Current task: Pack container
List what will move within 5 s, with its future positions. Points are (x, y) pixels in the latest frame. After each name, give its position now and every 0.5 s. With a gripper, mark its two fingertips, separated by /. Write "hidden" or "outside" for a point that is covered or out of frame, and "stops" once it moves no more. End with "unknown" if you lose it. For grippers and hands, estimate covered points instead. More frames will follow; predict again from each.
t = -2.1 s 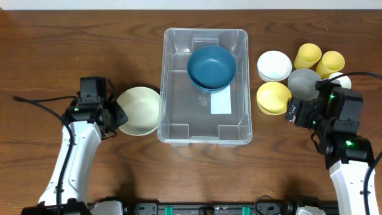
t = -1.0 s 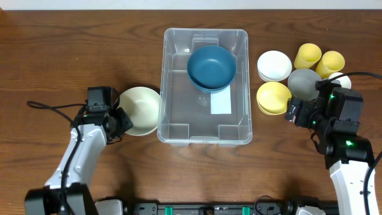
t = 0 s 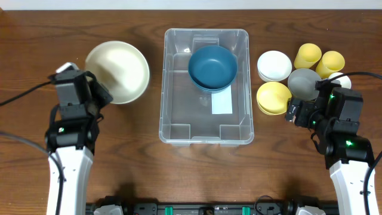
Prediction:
large cream bowl: (117, 72) (132, 64) (176, 50) (206, 46) (212, 54) (212, 59) (212, 65) stops
robot's left gripper: (91, 87)/(91, 86) (114, 76)/(114, 75) (156, 56)/(156, 56) (182, 47)/(183, 47) (187, 61)/(188, 60) (184, 61)/(195, 59) (138, 45)/(151, 40) (67, 66)/(95, 48) stops

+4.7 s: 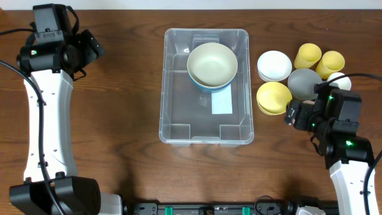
pink cup: (306, 114) (306, 114) (306, 114) (306, 114) (306, 114) (306, 114) (305, 114) (302, 115) (286, 103) (255, 88) (216, 98)
robot's right gripper: (287, 105)/(318, 112) (291, 103)/(321, 111) (314, 105)/(340, 123) (316, 111)/(335, 126) (314, 114)/(327, 125) (313, 114)/(325, 123) (311, 117)/(318, 122) (312, 120)/(312, 120) (305, 105)/(305, 105) (265, 85)/(265, 85) (209, 98)/(209, 98)

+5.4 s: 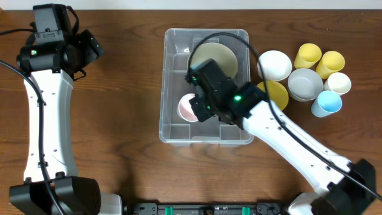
pink cup: (190, 107) (183, 110) (178, 118) (179, 121) (180, 125) stops
robot's right gripper: (198, 102)/(198, 102) (191, 104)/(191, 104) (187, 112)/(187, 112) (188, 114)/(188, 114) (189, 119)/(192, 117) (185, 119)/(194, 114) (214, 92)/(226, 88) (299, 79)/(317, 81) (323, 86)/(342, 92) (312, 94)/(331, 100) (310, 99)/(327, 104)

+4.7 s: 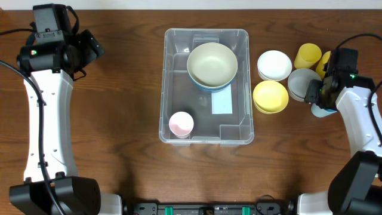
light blue cup: (326, 104) (326, 105) (326, 106) hidden hidden hidden (188, 109) (184, 112) (181, 117) (182, 121) (183, 124)
robot's right gripper: (312, 96)/(330, 101) (311, 102)/(323, 105) (316, 106)/(316, 106) (316, 106)/(316, 106) (266, 91)/(266, 91) (216, 95)/(216, 95) (187, 114)/(187, 114) (179, 117)/(179, 117) (175, 123)/(175, 123) (176, 124)/(176, 124) (172, 130)/(184, 121)

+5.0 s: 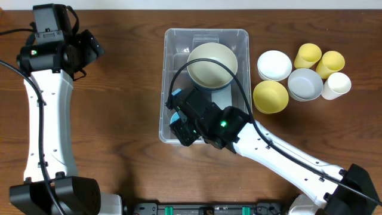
cream cup: (337, 86) (337, 86) hidden (337, 86) (337, 86) (335, 87) (333, 88) (332, 86) (331, 79) (251, 87) (187, 105)
robot's right gripper: (172, 130)/(184, 121) (193, 97)/(207, 90) (308, 67)/(334, 75) (364, 76)/outside (350, 83)/(367, 96) (340, 89)/(352, 99) (338, 94)/(346, 100) (338, 102)/(338, 102) (342, 88)/(342, 88) (252, 72)/(252, 72) (192, 102)/(192, 102)

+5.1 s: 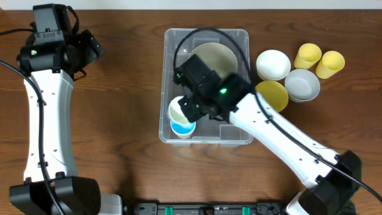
cream cup: (181, 110) (185, 114) (186, 116) (186, 116) (183, 120) stops
robot's right gripper: (190, 105)/(190, 105) (196, 110)/(196, 110) (196, 109)/(196, 109) (196, 109)/(196, 109) (194, 111)/(195, 110) (191, 112)/(200, 107) (243, 87)/(255, 85) (308, 82)/(325, 89) (316, 91)/(330, 101) (310, 92)/(322, 101) (308, 95)/(318, 102)

